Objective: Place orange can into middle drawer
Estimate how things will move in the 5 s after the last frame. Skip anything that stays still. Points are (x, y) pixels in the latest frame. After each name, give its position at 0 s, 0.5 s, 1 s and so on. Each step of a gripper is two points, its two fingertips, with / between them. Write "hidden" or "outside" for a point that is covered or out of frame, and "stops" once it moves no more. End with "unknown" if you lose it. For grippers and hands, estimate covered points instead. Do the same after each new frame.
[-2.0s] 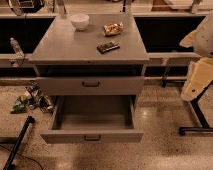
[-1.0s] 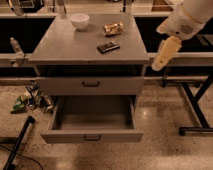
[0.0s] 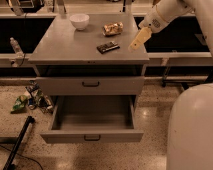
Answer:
robot gripper: (130, 49)/(130, 44) (126, 45)/(125, 40) (121, 40)/(121, 35) (116, 34)/(116, 29) (111, 28)/(111, 24) (107, 27)/(107, 22) (104, 26)/(105, 22) (103, 26)/(103, 22) (102, 27)/(103, 23) (101, 29)/(102, 24) (99, 30)/(101, 26)

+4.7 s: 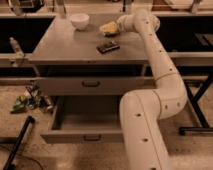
orange can: (113, 29) (113, 29) (109, 29) (105, 29) (101, 30) (101, 32) (101, 34) (101, 39) (103, 43) (105, 50) (108, 59)
robot gripper: (101, 30)/(102, 25) (99, 31)/(101, 26) (99, 31)/(100, 26) (98, 32)/(99, 26) (95, 33)/(95, 27) (97, 35)/(96, 29) (99, 37)/(96, 31) (100, 42)/(96, 36) (103, 47)/(99, 40) (107, 54)/(102, 46) (109, 64)/(104, 56)

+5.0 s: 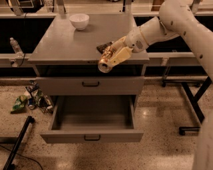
orange can: (108, 59) (108, 69) (109, 79) (110, 89) (110, 94) (111, 103) (110, 110) (108, 114) (106, 117) (106, 118) (106, 120)
robot gripper: (109, 64)/(104, 56) (109, 72)/(105, 65) (108, 81)/(105, 75) (108, 88)/(106, 85) (107, 93)/(106, 90) (106, 101)/(107, 99) (104, 107)/(106, 106) (102, 111)/(104, 111) (100, 114)/(102, 114) (100, 115)/(102, 115) (100, 117)/(102, 116)

